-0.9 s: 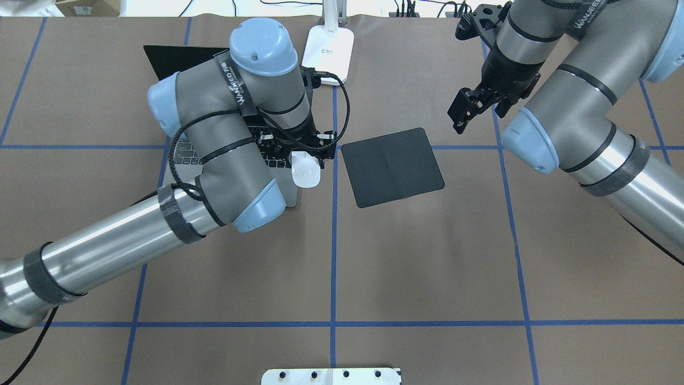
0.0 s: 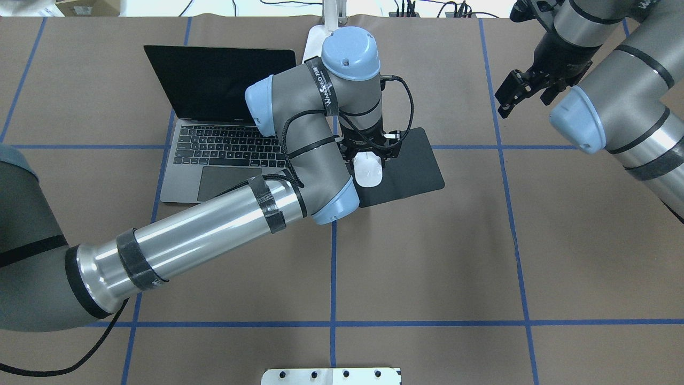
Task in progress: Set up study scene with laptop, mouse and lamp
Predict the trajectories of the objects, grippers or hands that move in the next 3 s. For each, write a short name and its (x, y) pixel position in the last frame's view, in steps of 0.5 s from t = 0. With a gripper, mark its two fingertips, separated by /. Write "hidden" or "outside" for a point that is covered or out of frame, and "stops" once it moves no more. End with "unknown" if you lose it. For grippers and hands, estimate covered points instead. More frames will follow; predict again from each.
robot's left gripper: (353, 165)/(380, 164) (359, 161)/(388, 161) (344, 154)/(385, 153) (233, 138)/(278, 147) (67, 74)/(112, 91) outside outside
robot's right gripper: (502, 115)/(542, 102) (519, 100)/(558, 86) (571, 68)/(613, 56) (630, 81)/(674, 73) outside outside outside

